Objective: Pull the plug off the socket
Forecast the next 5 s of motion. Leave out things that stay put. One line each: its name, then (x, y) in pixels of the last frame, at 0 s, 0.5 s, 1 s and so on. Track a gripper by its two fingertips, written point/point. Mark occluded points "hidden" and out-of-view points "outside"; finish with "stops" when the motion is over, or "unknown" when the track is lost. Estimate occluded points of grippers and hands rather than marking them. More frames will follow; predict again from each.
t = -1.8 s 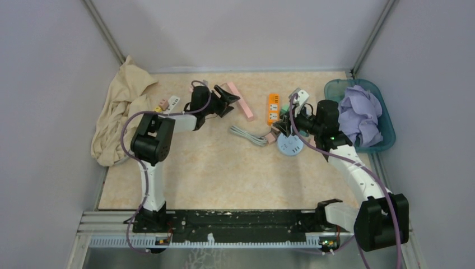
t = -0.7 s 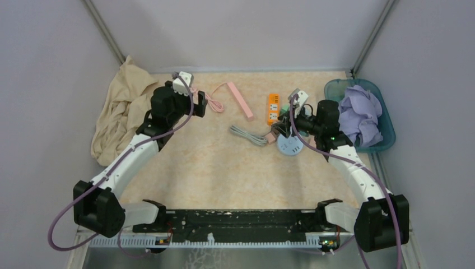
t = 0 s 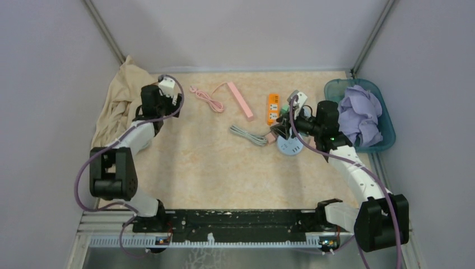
white power strip: hidden (166, 110) (166, 110) (172, 110) (184, 111) (205, 117) (233, 147) (246, 164) (254, 176) (262, 179) (268, 177)
pink cube plug: hidden hidden hidden hidden hidden hidden (228, 142) (242, 159) (252, 171) hidden hidden
robot's left gripper: (156, 100)/(176, 105) (148, 101)/(165, 102) (157, 110)/(172, 111) (163, 113)/(175, 116) (173, 114)/(181, 116) (198, 118)/(206, 123) (226, 147)/(231, 156) (241, 164)/(244, 175) (249, 171)/(251, 183) (256, 176)/(257, 188) (263, 172)/(265, 185)

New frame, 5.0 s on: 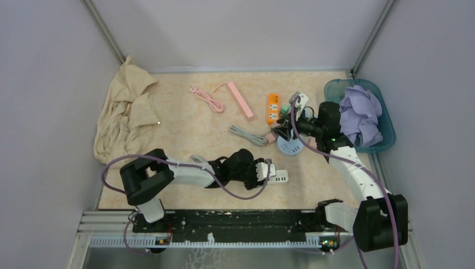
robot's left gripper: (263, 172)/(265, 184) (262, 165)/(266, 187) (241, 172)/(249, 193) (240, 173)/(248, 194) (242, 173)/(249, 193) (250, 169)/(256, 186) (256, 170)/(258, 177) (260, 172)/(261, 178) stops
robot's right gripper: (272, 128)/(277, 121) (274, 130)/(280, 120) (273, 164)/(273, 143) (267, 177)/(265, 163) (266, 178)/(264, 169) (266, 177)/(264, 171) (266, 177)/(264, 171) (266, 177)/(265, 171) (266, 174)/(266, 168) (266, 177)/(265, 172) (266, 168)/(266, 162)

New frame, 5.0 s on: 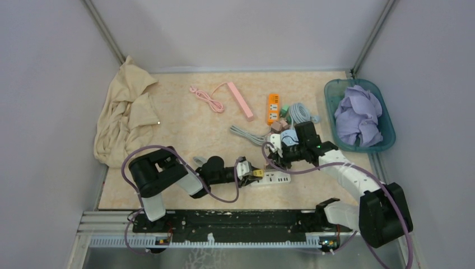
pink cube plug: (269, 166) (270, 155) (272, 149) hidden hidden (262, 149) stops
robot's left gripper: (261, 172)/(262, 178) (262, 172)/(264, 177) (263, 171)/(264, 177) (260, 171)/(263, 183) (255, 167)/(259, 182) (244, 167)/(250, 183) (229, 166)/(239, 184) (229, 167)/(239, 184) (232, 170)/(241, 189) (248, 169)/(253, 190) (254, 171)/(258, 189)
robot's right gripper: (266, 166)/(266, 161) (268, 154)/(269, 148) (270, 148)/(272, 143) (269, 151)/(272, 147) (270, 151)/(276, 144) (267, 149)/(272, 141) (264, 172)/(263, 157) (260, 178)/(258, 166) (259, 178)/(257, 172) stops

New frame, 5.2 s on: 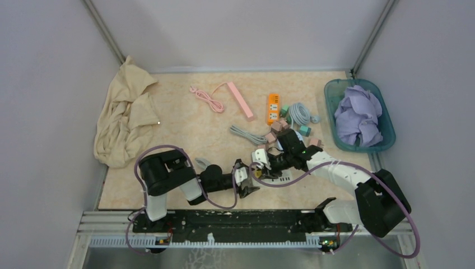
yellow cube plug: (260, 174) (260, 174) (261, 174) (262, 173) (264, 170) (270, 149) (273, 142) (274, 139) (273, 144) (271, 147) (271, 147)
robot's left gripper: (255, 170)/(260, 188) (258, 175)/(260, 186) (259, 175)/(261, 186) (259, 175)/(261, 186) (258, 174)/(261, 185) (254, 165)/(261, 184) (248, 162)/(258, 178) (236, 157)/(250, 168) (227, 158)/(243, 165) (222, 158)/(239, 163) (209, 145)/(228, 148)
robot's right gripper: (258, 178)/(257, 172) (258, 178)/(257, 172) (260, 176)/(260, 170) (260, 178)/(258, 173) (262, 174)/(262, 168) (268, 151)/(269, 146) (272, 142)/(275, 138) (271, 140)/(274, 137) (271, 142)/(276, 137) (271, 141)/(276, 137) (276, 133)/(285, 124)

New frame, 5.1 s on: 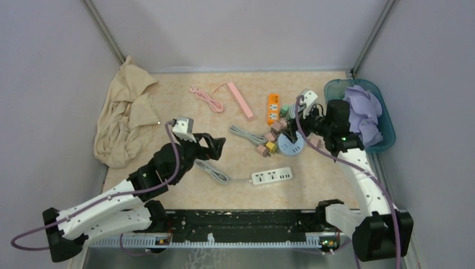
robot's left gripper: (203, 134)/(223, 137) (178, 111)/(199, 116) (156, 108)/(172, 119) (160, 109)/(176, 119) (163, 110)/(180, 120) (165, 110)/(182, 120) stops
robot's right gripper: (280, 130)/(295, 115) (295, 101)/(318, 81) (304, 93)/(331, 72) (302, 96)/(329, 77) stops

